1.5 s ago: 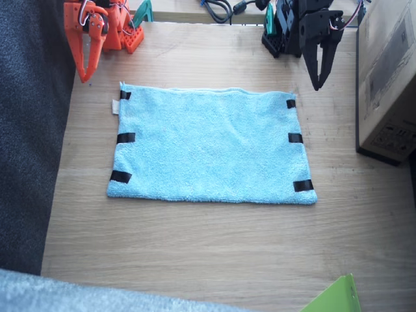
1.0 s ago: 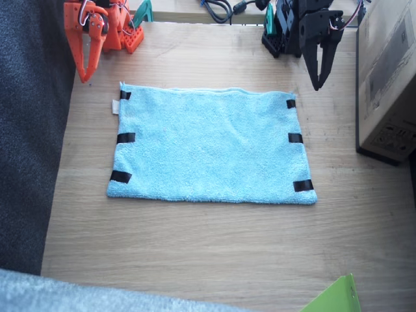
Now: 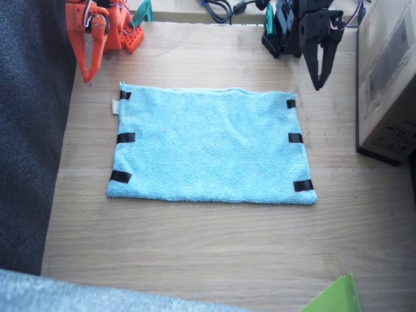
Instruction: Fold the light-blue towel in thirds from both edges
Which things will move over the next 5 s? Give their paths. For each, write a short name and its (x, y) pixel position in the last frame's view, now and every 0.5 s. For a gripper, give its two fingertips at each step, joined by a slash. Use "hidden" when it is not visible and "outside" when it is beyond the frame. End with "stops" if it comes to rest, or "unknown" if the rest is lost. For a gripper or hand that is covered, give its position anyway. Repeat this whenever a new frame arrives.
left gripper: (85, 83)/(88, 82) (86, 92)/(90, 90) (87, 101)/(93, 99) (100, 114)/(109, 110) (110, 117)/(126, 111) (111, 117)/(128, 111) (111, 116)/(129, 109) (111, 117)/(129, 110) (111, 123)/(129, 116) (112, 127)/(130, 119) (115, 127)/(133, 118)
right gripper: (317, 90)/(320, 89) (318, 98)/(322, 96) (320, 105)/(324, 103) (315, 111)/(321, 110) (301, 114)/(312, 114) (297, 118)/(311, 120) (294, 124)/(310, 127) (292, 128)/(310, 131) (291, 128)/(310, 131) (291, 127)/(309, 130) (289, 124)/(307, 127)

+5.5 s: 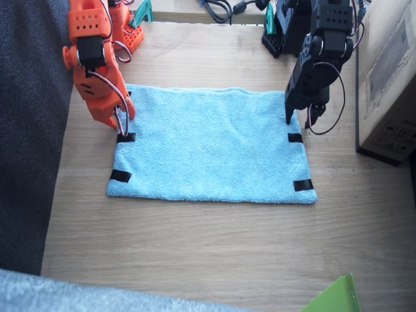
light-blue towel: (210, 146) (209, 146) (209, 145) (213, 145) (219, 144) (228, 144) (231, 144) (231, 144) (232, 142) (230, 140) (221, 141)
left gripper: (116, 127)/(133, 119) (117, 127)/(126, 122) (120, 126)/(126, 121) (133, 116)/(138, 111) (155, 108)/(159, 103) (183, 106)/(185, 101) (203, 101)/(212, 82) (141, 131)/(160, 116) (134, 129)/(153, 116) (137, 129)/(157, 114) (138, 127)/(158, 114)
right gripper: (288, 125)/(306, 129) (287, 124)/(296, 123) (287, 122)/(294, 121) (287, 122)/(294, 121) (287, 122)/(294, 121) (287, 122)/(294, 121) (287, 123)/(294, 122) (287, 122)/(294, 121) (289, 105)/(296, 103) (274, 91)/(281, 92) (243, 96)/(249, 99)

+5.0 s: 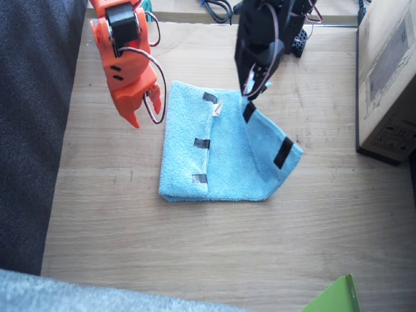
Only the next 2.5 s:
light-blue towel: (221, 141) (208, 141) stops
left gripper: (138, 127)/(158, 114) (138, 129)/(158, 115) (141, 127)/(161, 112) (137, 125)/(157, 111) (112, 107)/(120, 101) (94, 98)/(97, 96)
right gripper: (243, 96)/(249, 99) (220, 92)/(225, 97) (215, 104)/(229, 123) (230, 83)/(250, 103) (304, 91)/(313, 95) (330, 94)/(334, 91)

